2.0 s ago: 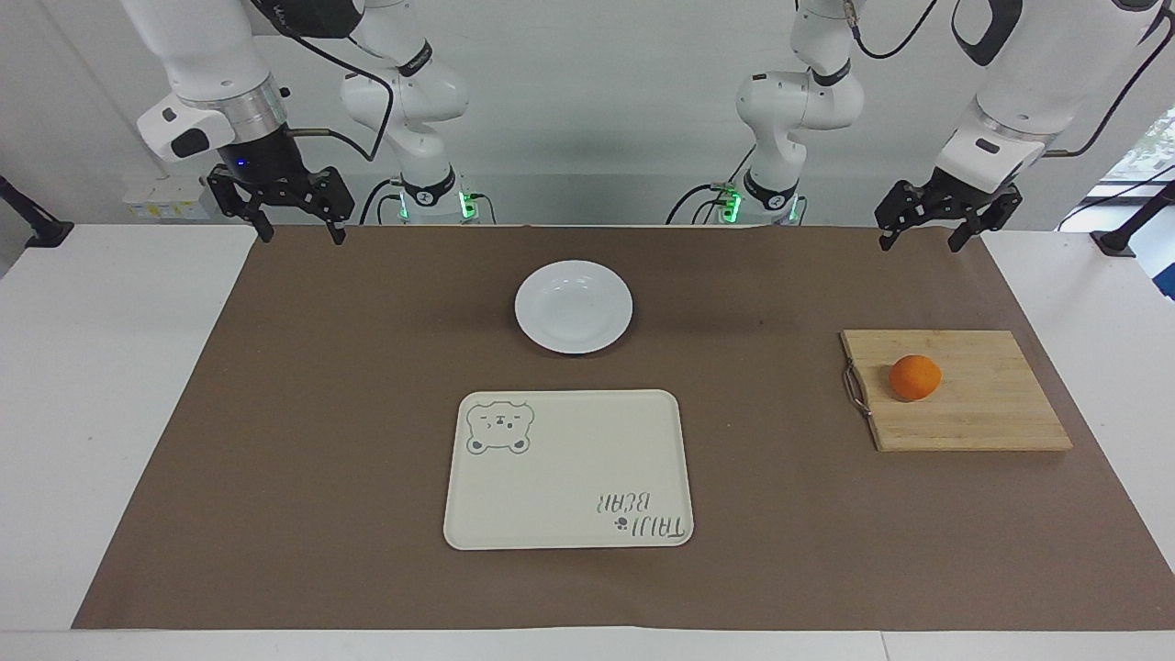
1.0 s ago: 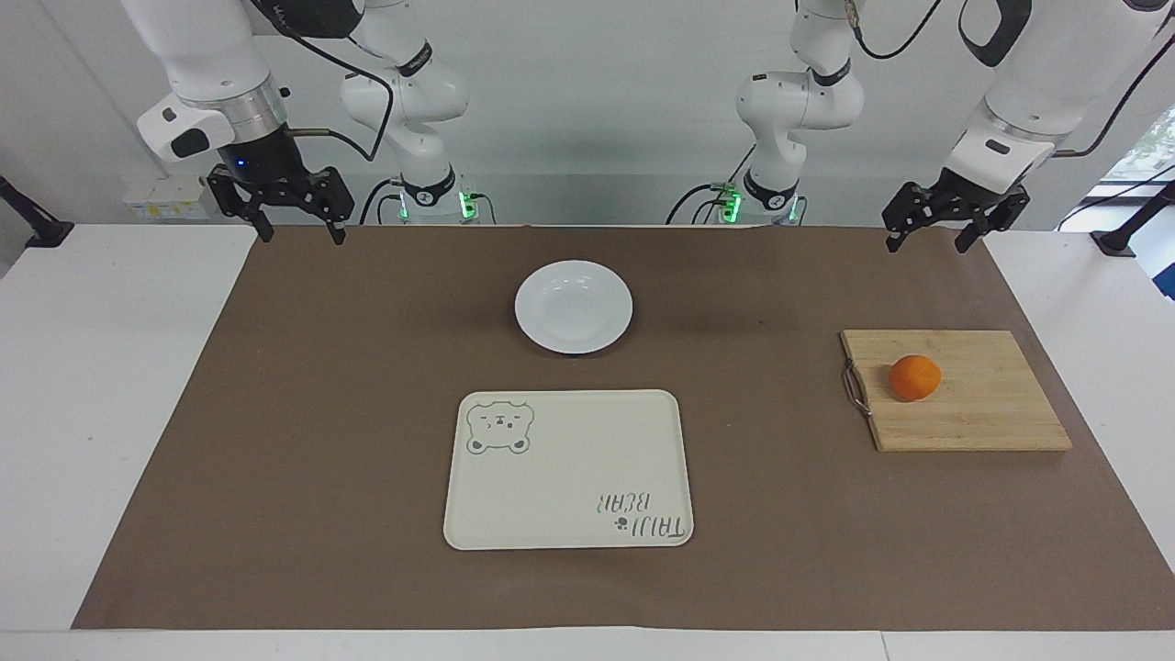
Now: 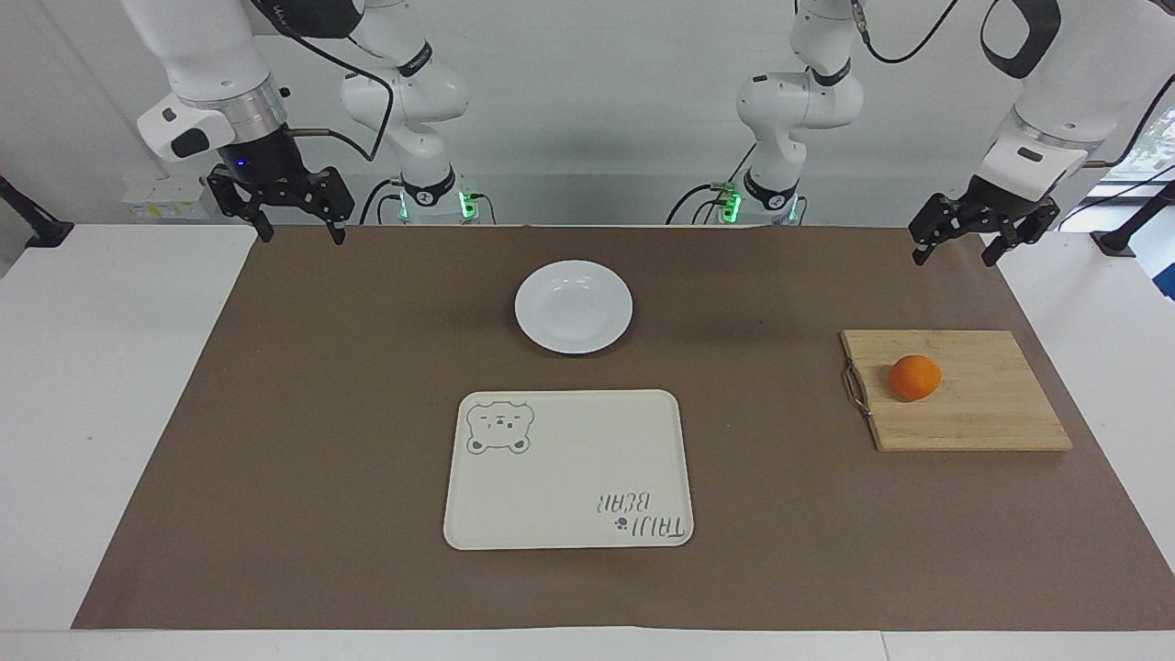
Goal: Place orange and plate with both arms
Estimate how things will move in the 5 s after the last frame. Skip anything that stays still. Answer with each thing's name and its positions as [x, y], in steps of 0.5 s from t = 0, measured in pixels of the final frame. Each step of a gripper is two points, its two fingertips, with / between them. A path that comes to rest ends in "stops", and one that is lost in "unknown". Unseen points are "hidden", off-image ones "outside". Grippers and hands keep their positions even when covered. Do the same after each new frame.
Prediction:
orange: [914, 376] [914, 376] [914, 376] [914, 376] [914, 376] [914, 376] [916, 376] [919, 376] [969, 332] [929, 292] [858, 292]
right gripper: [918, 264]/[988, 264] [943, 306]/[1013, 309] [931, 346]/[997, 350] [927, 364]/[988, 368] [901, 380]/[956, 384] [894, 383]/[947, 387] [892, 384]/[944, 386] [894, 384]/[945, 386] [938, 339]/[999, 338] [896, 299]/[959, 297] [828, 299]/[888, 298]

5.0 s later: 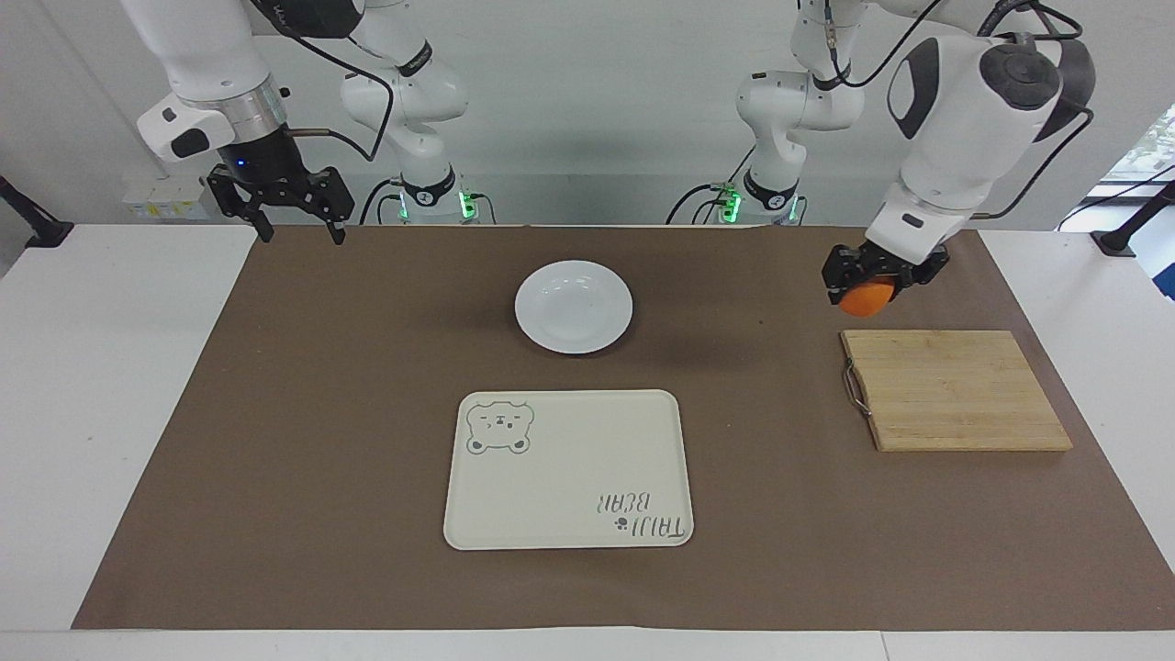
orange: [865, 292] [718, 294] [623, 298] [598, 303] [583, 296] [563, 297] stops
right gripper: [834, 299]/[894, 297] [692, 303]/[744, 299] [599, 307]/[647, 299] [576, 312]/[622, 304] [563, 305]/[606, 298] [544, 306]/[590, 297] [583, 298]/[634, 289] [636, 299]/[695, 292] [735, 308]/[799, 307] [815, 307]/[880, 311] [863, 266]/[929, 269]

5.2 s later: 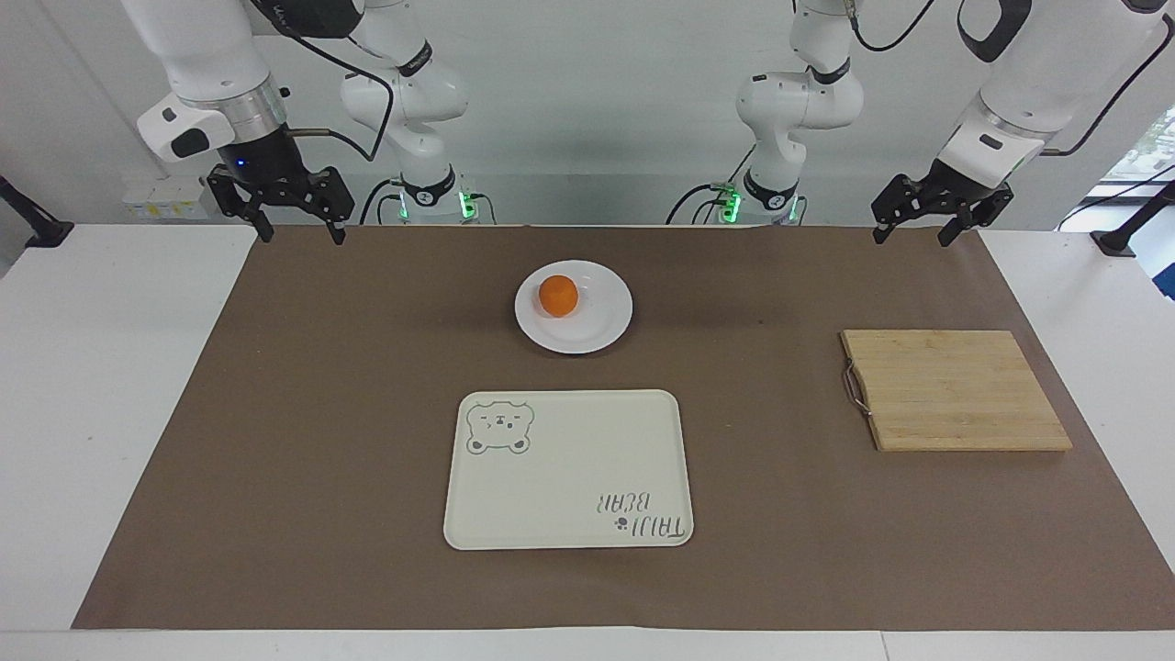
left gripper: [268, 241]/[340, 244] [268, 241]/[340, 244] [268, 241]/[340, 244] [268, 241]/[340, 244] [268, 241]/[340, 244] [268, 241]/[340, 244] [268, 241]/[340, 244] [268, 241]/[340, 244] [268, 241]/[340, 244] [270, 239]/[342, 242] [300, 256]/[368, 252]

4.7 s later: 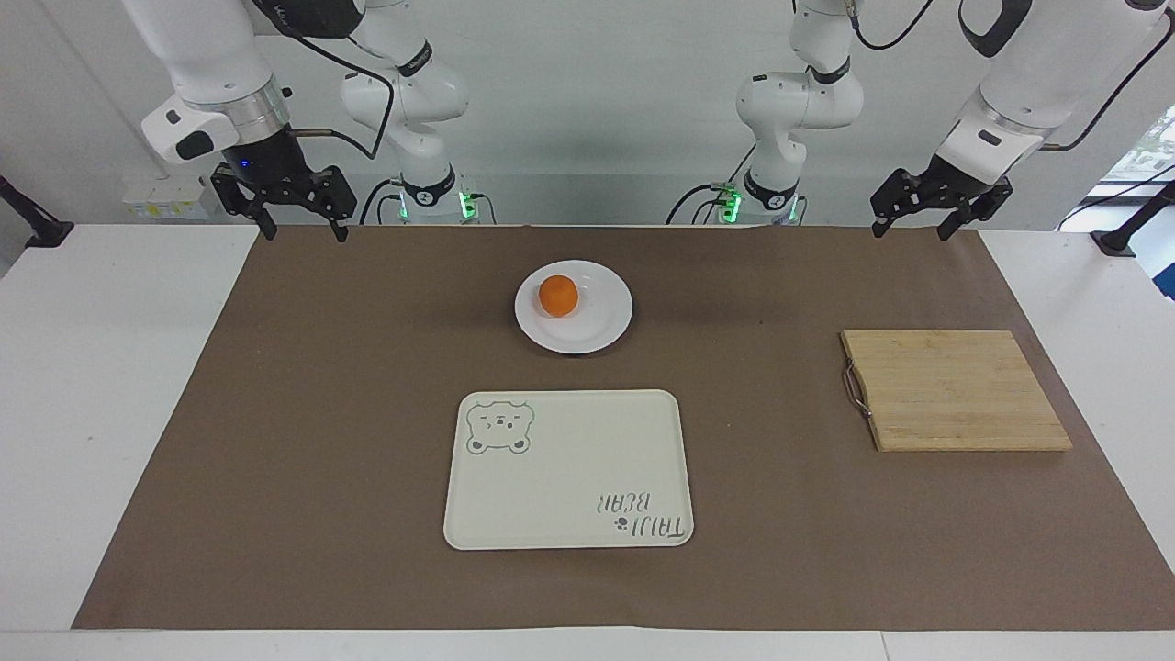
orange: [558, 296] [558, 296] [558, 296] [558, 296] [558, 296] [559, 296] [567, 296] [596, 310] [616, 321] [624, 337] [625, 395]
white plate: [573, 307] [573, 307] [573, 307] [573, 307] [573, 307] [574, 307] [581, 305] [583, 307] [587, 316] [595, 333] [596, 383]
left gripper: [272, 239]/[343, 241] [318, 268]/[384, 259] [410, 314]/[460, 298] [469, 327]/[509, 311] [497, 326]/[532, 312] [521, 318]/[556, 307] [534, 318]/[549, 311] [537, 319]/[545, 315] [540, 327]/[547, 322] [542, 344]/[550, 339] [536, 389]/[545, 383]

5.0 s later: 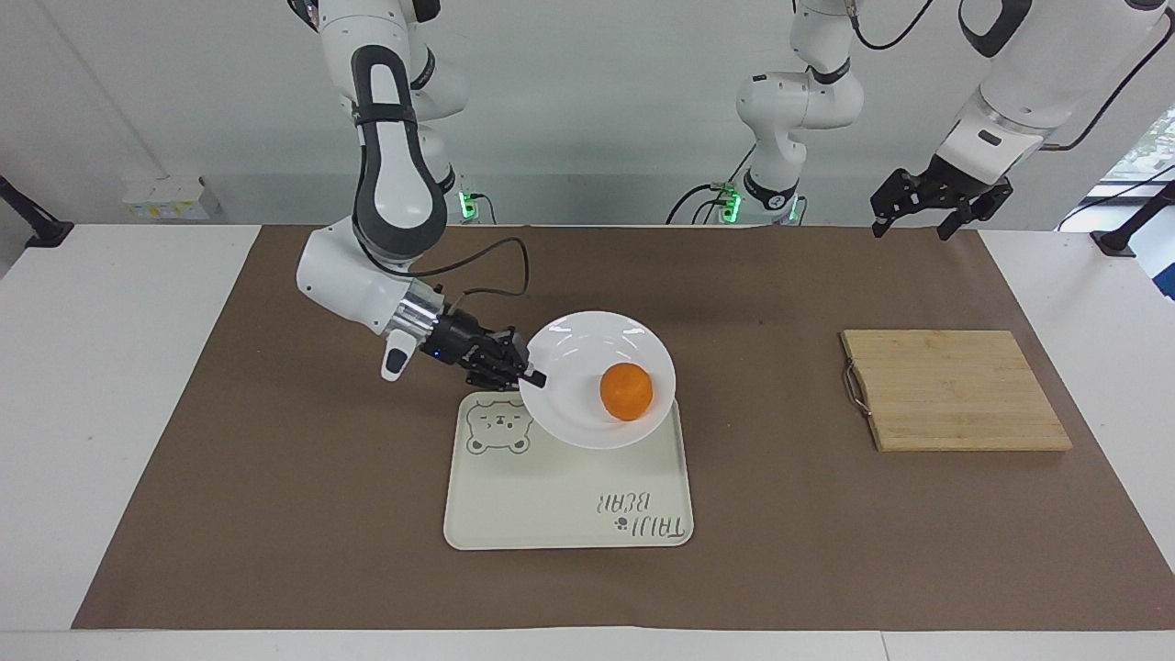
orange: [626, 391] [613, 474] [601, 475] [600, 465] stops
white plate: [597, 380] [585, 459] [572, 462] stops
left gripper: [536, 386]/[545, 380] [525, 461]/[536, 457] [514, 466]/[524, 461] [513, 464]/[523, 458] [509, 463]/[531, 451] [464, 461]/[507, 446] [412, 455]/[471, 443] [324, 378]/[392, 372] [249, 258]/[323, 261] [254, 225]/[327, 230] [255, 220]/[328, 223]

